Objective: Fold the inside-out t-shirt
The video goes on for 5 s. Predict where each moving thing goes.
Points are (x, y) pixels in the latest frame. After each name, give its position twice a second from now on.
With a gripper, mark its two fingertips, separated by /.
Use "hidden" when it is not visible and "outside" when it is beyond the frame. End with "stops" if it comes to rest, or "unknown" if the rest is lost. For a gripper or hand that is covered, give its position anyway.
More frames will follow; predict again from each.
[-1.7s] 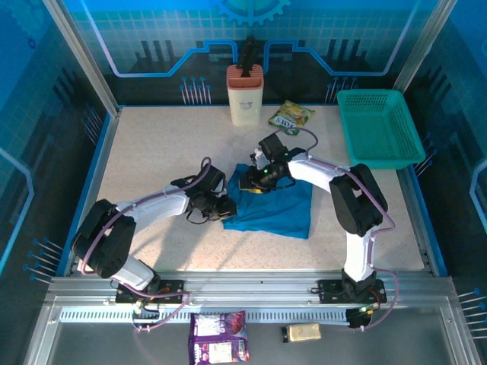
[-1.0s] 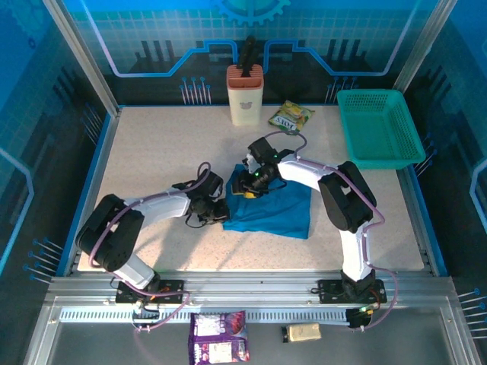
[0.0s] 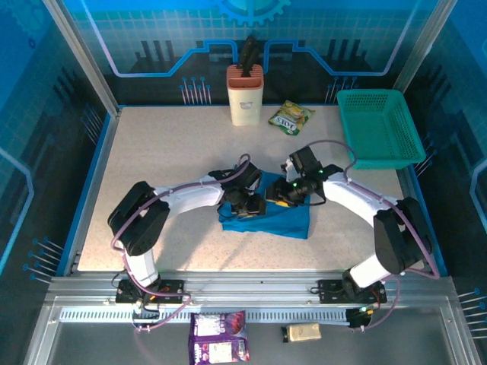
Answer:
robot's left gripper: (255, 214)/(262, 213) (219, 215)/(226, 215) (213, 211)/(221, 211) (218, 211)/(230, 216) (191, 217)/(202, 221) (226, 209)/(232, 210) (232, 220)/(236, 221) (222, 219)/(228, 220) (224, 219)/(225, 219) (214, 219)/(215, 219) (207, 219)/(216, 218)
robot's right gripper: (267, 199)/(275, 202) (282, 225)/(292, 228) (283, 220)/(293, 223) (286, 222)/(297, 225) (289, 227)/(300, 230) (289, 216)/(299, 218) (281, 221)/(290, 224) (280, 222)/(289, 225) (281, 222)/(289, 225) (281, 222)/(290, 225) (289, 215)/(298, 218)

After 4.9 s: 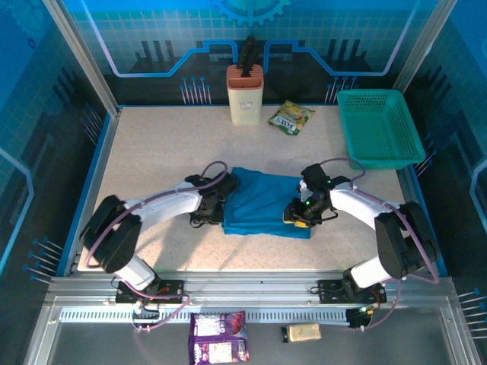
robot's left gripper: (203, 220)/(211, 220) (219, 224)/(231, 222) (226, 224)/(226, 224) (226, 231)/(226, 230) (223, 204)/(231, 201) (248, 189)/(255, 187) (226, 187)/(234, 186) (218, 171)/(223, 171) (237, 180)/(241, 179) (232, 170)/(237, 170) (236, 218)/(240, 218)
robot's right gripper: (286, 221)/(295, 224) (300, 218)/(310, 221) (305, 230)/(305, 230) (308, 230)/(308, 230) (301, 207)/(308, 209) (282, 190)/(288, 192) (286, 196)/(293, 198) (287, 189)/(294, 191) (289, 181)/(296, 184) (286, 169)/(293, 172) (285, 195)/(293, 198)

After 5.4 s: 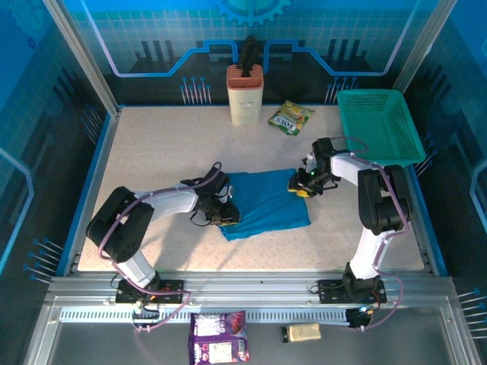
blue t-shirt: (263, 202) (261, 203) (258, 205) (256, 207) (256, 207) (256, 207) (256, 207) (260, 206) (268, 204) (277, 202) (269, 204)
robot's left gripper: (232, 222)/(237, 222) (241, 225)/(244, 225) (214, 235)/(217, 235) (229, 206)/(232, 205) (261, 200)/(262, 200) (254, 209)/(254, 209) (253, 211)/(254, 211) (254, 211)/(254, 211) (249, 207)/(252, 207) (232, 212)/(232, 212) (243, 211)/(243, 211)
robot's right gripper: (290, 190)/(297, 194) (288, 186)/(296, 189) (292, 209)/(301, 212) (298, 200)/(306, 202) (299, 205)/(307, 208) (295, 205)/(303, 207) (296, 207)/(301, 209) (294, 207)/(299, 209) (300, 208)/(300, 208) (317, 193)/(317, 193) (291, 190)/(291, 190)

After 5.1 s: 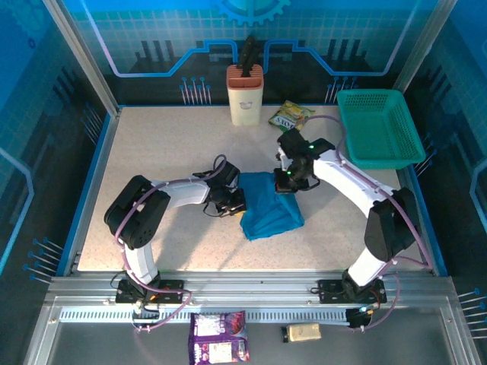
blue t-shirt: (268, 205) (264, 205) (261, 206) (262, 206) (263, 206) (256, 206) (250, 206) (260, 208) stops
robot's left gripper: (244, 211)/(244, 211) (245, 212)/(245, 212) (237, 215)/(237, 215) (241, 195)/(242, 195) (254, 232)/(254, 232) (223, 213)/(224, 212) (254, 223)/(255, 223) (232, 227)/(232, 227) (242, 211)/(242, 211) (261, 223)/(261, 223) (259, 215)/(261, 215)
robot's right gripper: (280, 192)/(280, 192) (245, 198)/(245, 198) (244, 206)/(244, 206) (253, 192)/(260, 195) (273, 220)/(279, 223) (257, 224)/(264, 227) (255, 186)/(261, 189) (270, 209)/(277, 212) (262, 194)/(269, 196) (279, 193)/(286, 196) (283, 194)/(290, 196)

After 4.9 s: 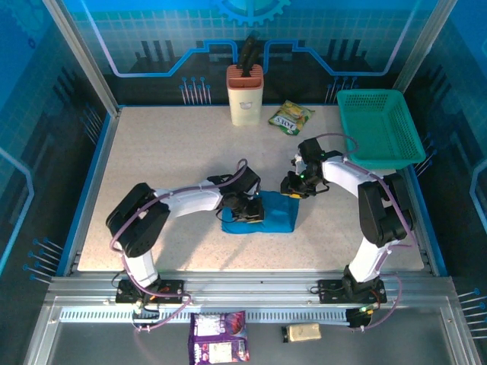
blue t-shirt: (259, 211) (263, 211) (266, 211) stops
robot's left gripper: (259, 220)/(262, 219) (233, 200)/(235, 199) (222, 197)/(223, 196) (226, 199)/(227, 198) (250, 193)/(251, 193) (247, 191)/(247, 191) (246, 189)/(247, 189) (240, 221)/(242, 220) (247, 214)/(248, 213) (267, 210)/(268, 209) (265, 214)/(266, 214)
robot's right gripper: (283, 193)/(290, 195) (284, 198)/(286, 198) (290, 194)/(290, 194) (300, 204)/(300, 204) (290, 196)/(298, 196) (282, 230)/(289, 231) (287, 220)/(294, 222) (289, 198)/(296, 200) (297, 194)/(305, 197) (299, 216)/(310, 220) (302, 216)/(303, 217)

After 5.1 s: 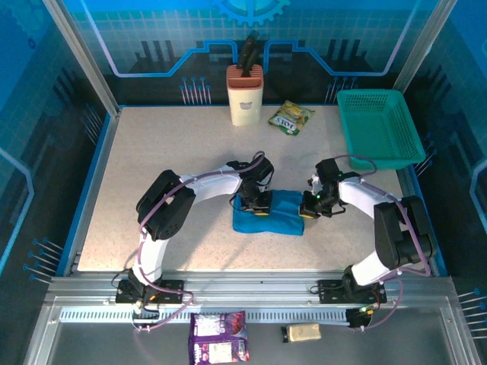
blue t-shirt: (269, 211) (269, 211) (269, 211) (269, 211) (278, 207) (319, 192) (302, 195) (257, 203) (246, 205) (244, 206) (239, 207)
robot's left gripper: (265, 214)/(266, 214) (265, 214)/(266, 214) (265, 214)/(266, 214) (265, 215)/(266, 215) (258, 202)/(260, 202) (247, 197)/(248, 197) (219, 199)/(220, 198) (187, 191)/(191, 190) (217, 196)/(218, 195) (234, 230)/(235, 229) (221, 225)/(223, 224)
robot's right gripper: (301, 214)/(301, 214) (296, 209)/(307, 214) (294, 211)/(306, 217) (293, 209)/(299, 213) (302, 204)/(302, 204) (343, 172)/(343, 172) (286, 185)/(286, 185) (206, 210)/(215, 208) (238, 184)/(246, 186) (261, 207)/(268, 210) (264, 202)/(272, 206)

